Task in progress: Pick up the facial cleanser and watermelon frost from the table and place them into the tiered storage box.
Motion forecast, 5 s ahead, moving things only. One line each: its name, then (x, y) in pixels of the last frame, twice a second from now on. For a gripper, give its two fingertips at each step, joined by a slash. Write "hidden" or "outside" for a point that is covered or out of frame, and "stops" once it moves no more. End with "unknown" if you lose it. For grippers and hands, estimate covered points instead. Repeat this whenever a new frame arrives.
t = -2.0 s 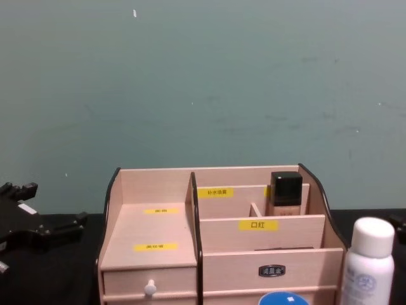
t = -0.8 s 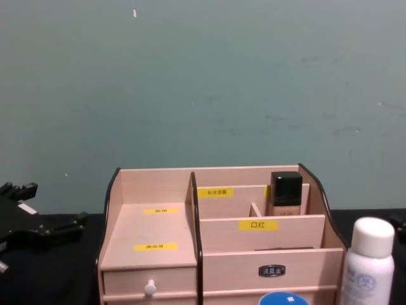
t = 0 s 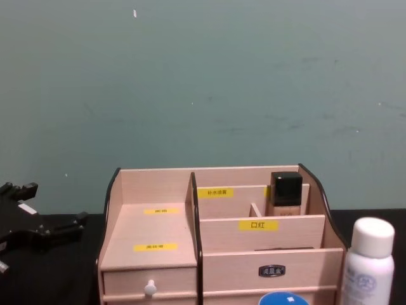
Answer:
robot's right gripper: outside outside outside outside (381, 273)/outside (364, 271)/(402, 244) (345, 276)/(383, 249) (335, 278)/(372, 251) (337, 277)/(371, 252) (343, 272)/(366, 255) (343, 272)/(365, 255)

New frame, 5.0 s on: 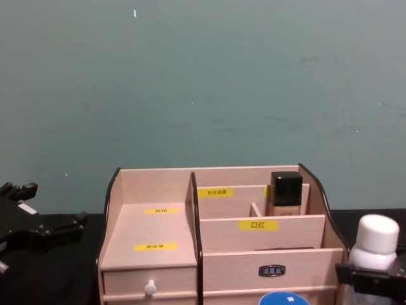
white spray bottle: (370, 280) (365, 267) (352, 224) (320, 146) (273, 130) (250, 138) (241, 147) (238, 156) (235, 166) (233, 181) (230, 191)
robot's right gripper: (343, 272)/(365, 255) (339, 262)/(362, 247) (326, 215)/(348, 198) (291, 128)/(313, 113) (248, 118)/(269, 105) (224, 129)/(245, 117) (217, 135)/(237, 122) (212, 142)/(232, 129) (211, 157)/(231, 144) (210, 174)/(230, 161) (211, 188)/(231, 174)

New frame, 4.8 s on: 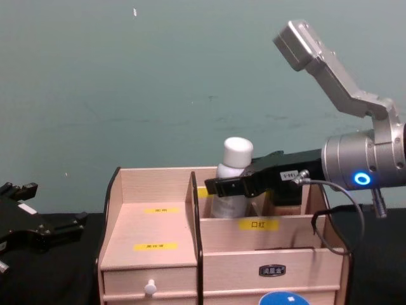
white spray bottle: (232, 190) (227, 192) (224, 193) stops
robot's right gripper: (211, 186)/(230, 172) (210, 187)/(231, 172) (208, 187)/(240, 164) (243, 186)/(276, 159) (287, 269)/(324, 234) outside/(338, 293) outside/(325, 299) outside/(312, 296) outside/(314, 294) outside/(306, 293) outside/(299, 292)

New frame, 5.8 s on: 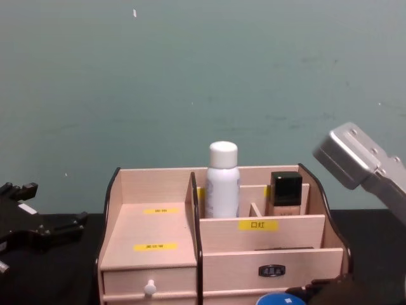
cream jar with blue lid: (281, 304) (281, 304) (278, 302) (258, 284) (210, 241) (178, 215) (165, 207) (163, 208) (164, 211) (162, 216) (160, 220)
robot's right gripper: outside/(292, 297) outside/(291, 298) outside/(290, 298) (245, 294)/(274, 264) (188, 230)/(218, 203) (150, 202)/(181, 178) (143, 197)/(174, 177) (142, 199)/(173, 179) (145, 203)/(176, 183) (145, 203)/(176, 183) (140, 206)/(181, 180)

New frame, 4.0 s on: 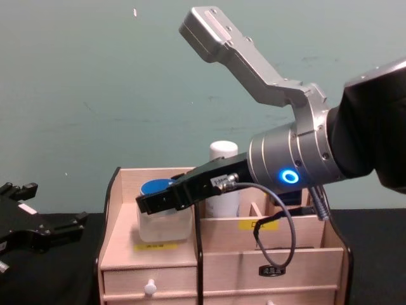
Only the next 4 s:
cream jar with blue lid: (164, 211) (162, 216) (160, 220) stops
robot's right gripper: (145, 203)/(176, 183) (145, 203)/(176, 183) (140, 206)/(181, 180) (138, 193)/(181, 166) (168, 143)/(213, 115) (295, 117)/(344, 90) (368, 157)/outside (380, 201)/outside (380, 198)/outside

